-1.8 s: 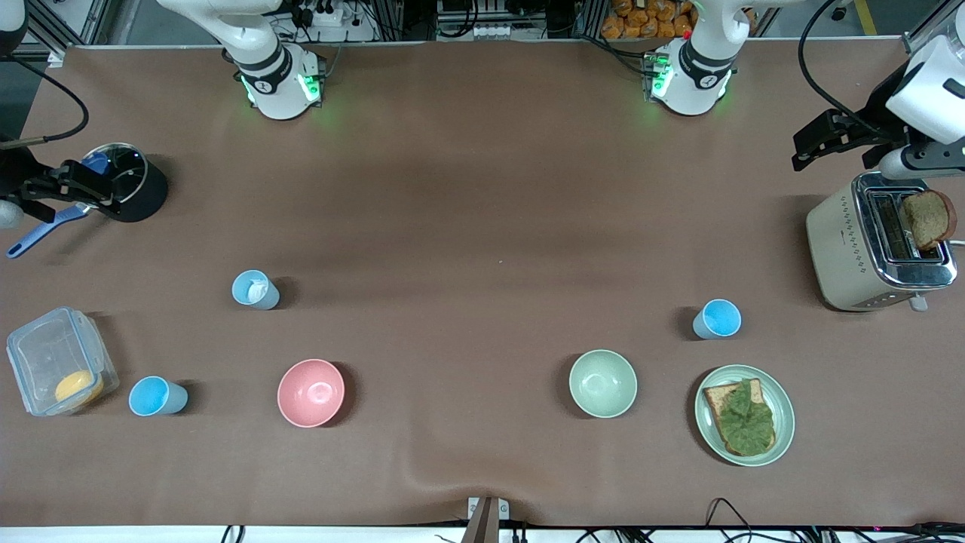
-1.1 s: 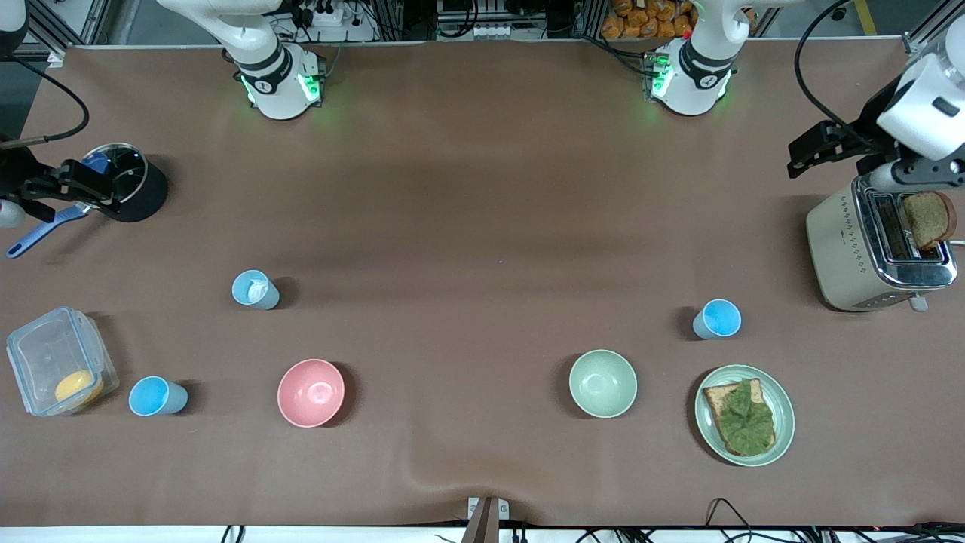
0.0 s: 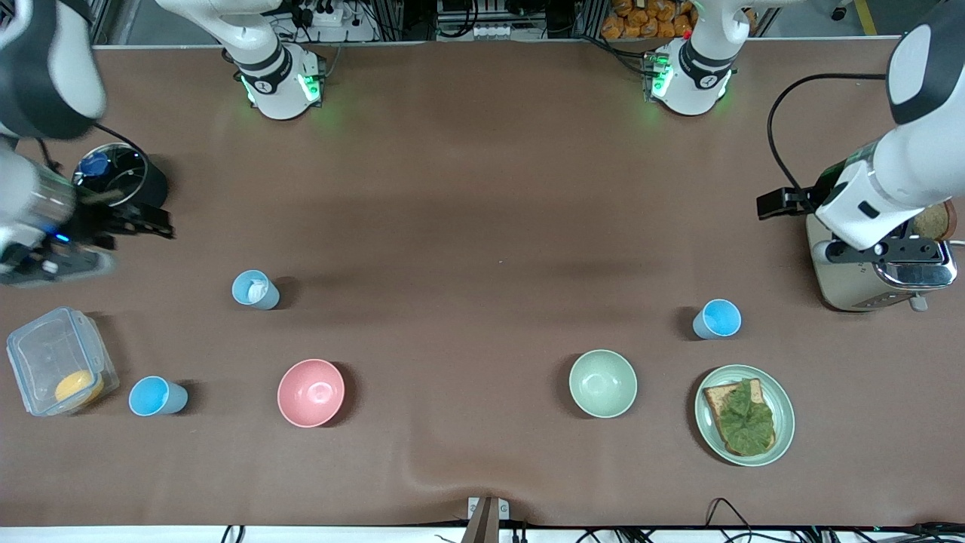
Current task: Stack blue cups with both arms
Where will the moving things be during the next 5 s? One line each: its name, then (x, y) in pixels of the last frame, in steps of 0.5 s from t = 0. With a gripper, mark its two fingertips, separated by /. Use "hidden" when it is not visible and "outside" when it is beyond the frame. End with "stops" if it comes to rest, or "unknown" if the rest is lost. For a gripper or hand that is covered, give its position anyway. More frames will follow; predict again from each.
pale blue cup with white contents: (255, 290) (255, 290) (256, 290) (258, 291) (260, 290) (274, 286) (339, 272) (431, 258) (470, 256) (478, 254) (481, 253)
robot's left gripper: (762, 215)/(819, 212) (747, 234)/(801, 231) (740, 259)/(791, 256) (739, 277)/(786, 275) (734, 295)/(779, 292) (723, 312)/(765, 310) (719, 319)/(761, 317) (715, 323)/(757, 321) (719, 325)/(741, 324) (728, 326)/(730, 326) (731, 330)/(733, 330)
robot's right gripper: (120, 245)/(173, 235) (180, 290)/(227, 280) (235, 294)/(277, 290) (251, 287)/(289, 284) (271, 285)/(278, 285) (268, 284)/(270, 284) (354, 257)/(355, 257) (450, 254)/(451, 254) (480, 255)/(481, 256) (482, 252)/(489, 254) (464, 250)/(500, 258)

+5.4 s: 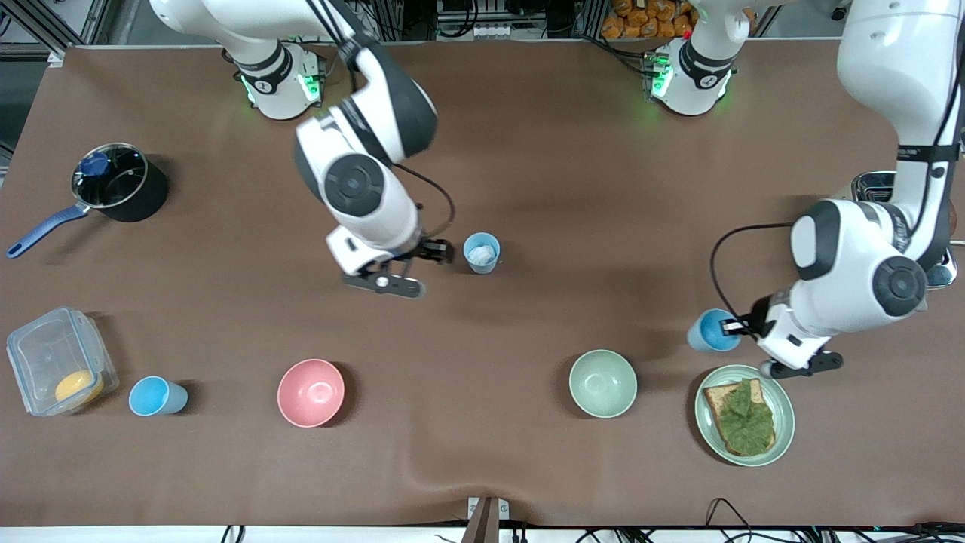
bright blue cup: (713, 330) (603, 296) (514, 250) (499, 248) (485, 247) stops
robot's left gripper: (724, 331)/(726, 330) (613, 295)/(615, 294) (526, 247)/(528, 246) (501, 237)/(503, 237) (495, 239)/(496, 239) (481, 246)/(503, 241) (534, 291)/(578, 275) (648, 284)/(701, 268) (710, 244)/(768, 233) (793, 187)/(854, 172) (834, 160)/(900, 153)
robot's right gripper: (392, 250)/(438, 259) (245, 249)/(298, 251) (140, 237)/(196, 230) (144, 226)/(198, 218) (90, 199)/(149, 195) stops

